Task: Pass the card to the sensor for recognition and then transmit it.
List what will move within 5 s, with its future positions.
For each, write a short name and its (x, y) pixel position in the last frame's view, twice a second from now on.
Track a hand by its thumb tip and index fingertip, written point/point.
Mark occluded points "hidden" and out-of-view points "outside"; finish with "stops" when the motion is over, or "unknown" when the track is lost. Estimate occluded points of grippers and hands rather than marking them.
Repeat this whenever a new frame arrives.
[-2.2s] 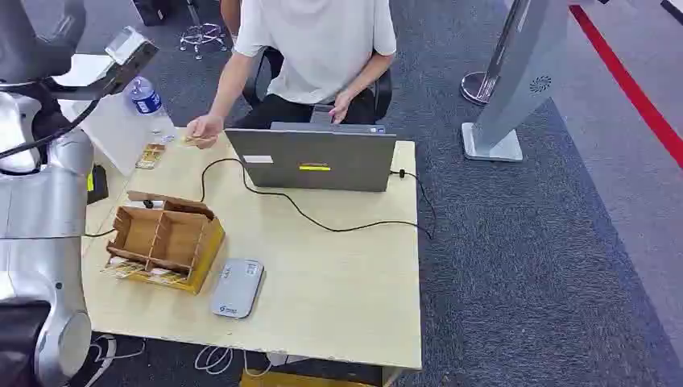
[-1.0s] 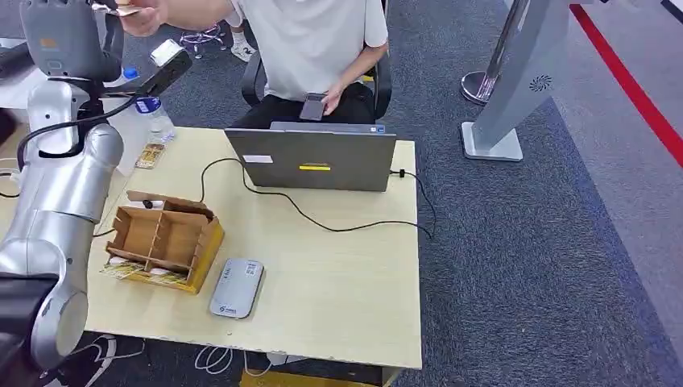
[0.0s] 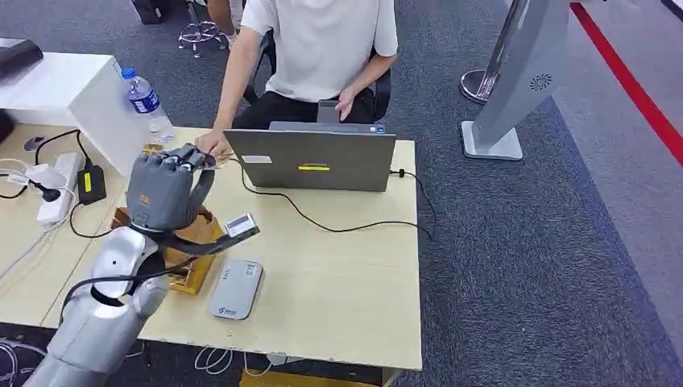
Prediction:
yellow printed card: (216, 160) (228, 251) (226, 276) (230, 273) (231, 231) hidden (197, 110) (202, 135) (205, 152) (209, 152) (211, 153)
robot hand: (210, 169)/(205, 157) (224, 255)/(224, 244) (229, 283)/(230, 273) (232, 278)/(233, 267) (228, 237)/(228, 226) (169, 68)/(163, 64) (148, 24)/(127, 0) (175, 129)/(159, 71) (181, 254)/(181, 189) (168, 297)/(172, 235) (165, 299)/(170, 237)
human hand on the left: (215, 153)/(204, 155) (216, 157)/(207, 162) (217, 157)/(207, 163) (217, 157)/(207, 163) (215, 151)/(204, 156) (174, 56)/(162, 58) (179, 64)/(172, 72) (206, 129)/(196, 135) (210, 144)/(195, 145) stops

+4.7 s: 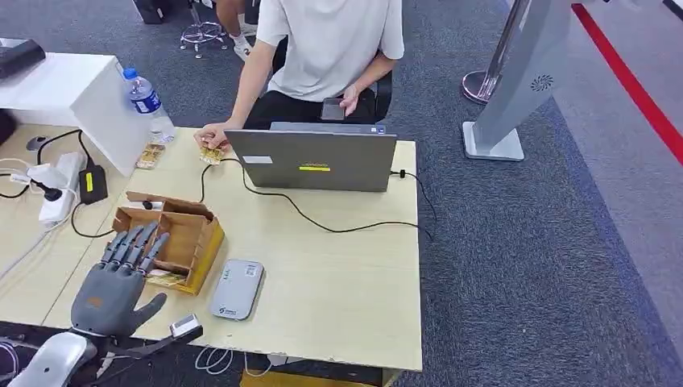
yellow printed card: (211, 153) (211, 153) (211, 153) (213, 154) (218, 153) (224, 152) (231, 151) (235, 149) (233, 149) (232, 149) (224, 151)
yellow printed card: (161, 277) (161, 277) (161, 277) (161, 277) (160, 272) (160, 266) (153, 261) (132, 68) (191, 20) (190, 113) (174, 167)
robot hand: (163, 296)/(166, 234) (165, 301)/(173, 239) (166, 298)/(171, 236) (167, 294)/(171, 244) (163, 285)/(164, 250) (156, 275)/(156, 255) (145, 272)/(144, 260) (127, 78)/(122, 66) (164, 38)/(149, 3) (167, 60)/(141, 0) outside
human hand on the left: (211, 144)/(200, 143) (211, 144)/(200, 143) (211, 144)/(200, 143) (213, 144)/(201, 145) (216, 144)/(206, 148) (220, 143)/(211, 150) (196, 126)/(202, 138) (151, 40)/(147, 84) (182, 19)/(169, 40) (189, 105)/(177, 109) (163, 155)/(151, 159)
human hand on the right: (340, 104)/(346, 114) (341, 104)/(346, 114) (341, 105)/(346, 114) (341, 106)/(346, 115) (341, 106)/(346, 115) (341, 106)/(347, 115) (342, 107)/(347, 117) (346, 108)/(350, 118) (344, 106)/(349, 116) (341, 106)/(345, 115) (330, 114)/(334, 121)

